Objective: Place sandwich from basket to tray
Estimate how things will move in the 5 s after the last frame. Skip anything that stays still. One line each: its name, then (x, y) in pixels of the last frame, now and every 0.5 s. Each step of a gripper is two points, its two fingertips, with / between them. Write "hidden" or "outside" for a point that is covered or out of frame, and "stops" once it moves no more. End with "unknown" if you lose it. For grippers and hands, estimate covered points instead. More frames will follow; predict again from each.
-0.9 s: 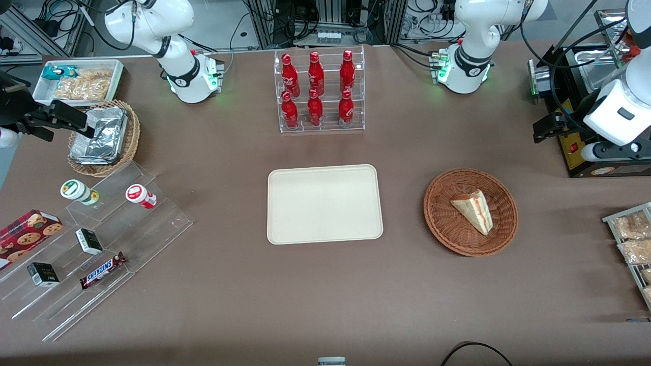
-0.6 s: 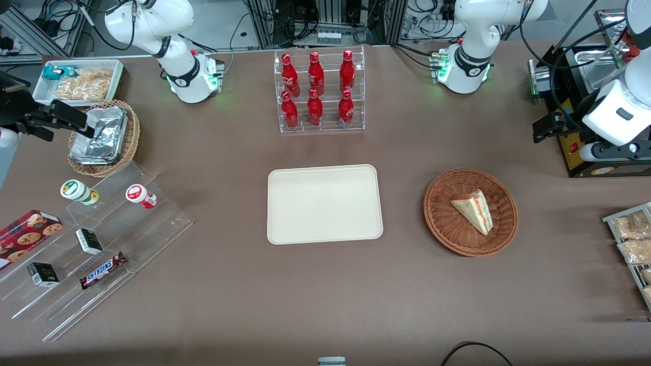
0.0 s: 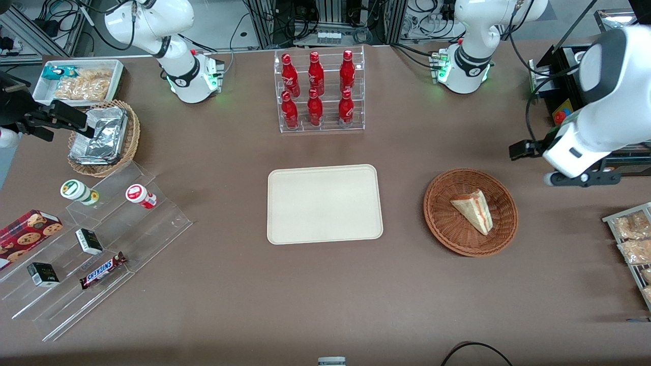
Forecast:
triangular sandwich: (474, 210) (474, 210) (474, 210) (474, 210) (474, 210) (473, 209) (472, 205) (470, 201) (426, 198) (391, 200) (356, 201)
gripper: (515, 156)/(552, 155) (498, 174)/(531, 172) (485, 192)/(512, 181) (471, 205)/(491, 188) (468, 209)/(486, 191) (466, 213)/(483, 194) (468, 211)/(477, 200) (468, 197)/(473, 193) (424, 184)/(428, 182) (373, 194)/(377, 193) (339, 194)/(343, 193)

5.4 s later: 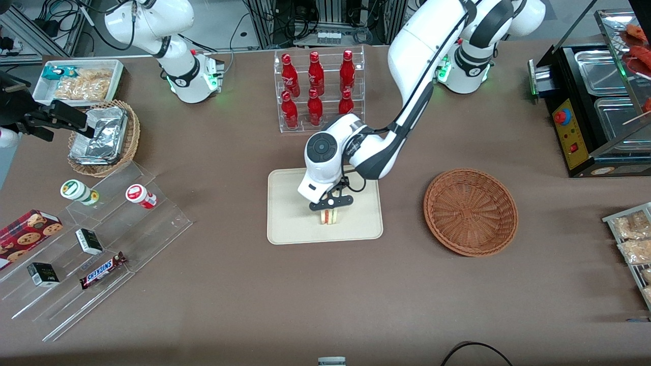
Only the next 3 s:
gripper: (327, 193)/(331, 192) (320, 195)/(331, 193) (308, 197)/(336, 192) (322, 185)/(352, 179) (364, 189)/(395, 178) (407, 184)/(439, 175) (461, 157)/(497, 153)

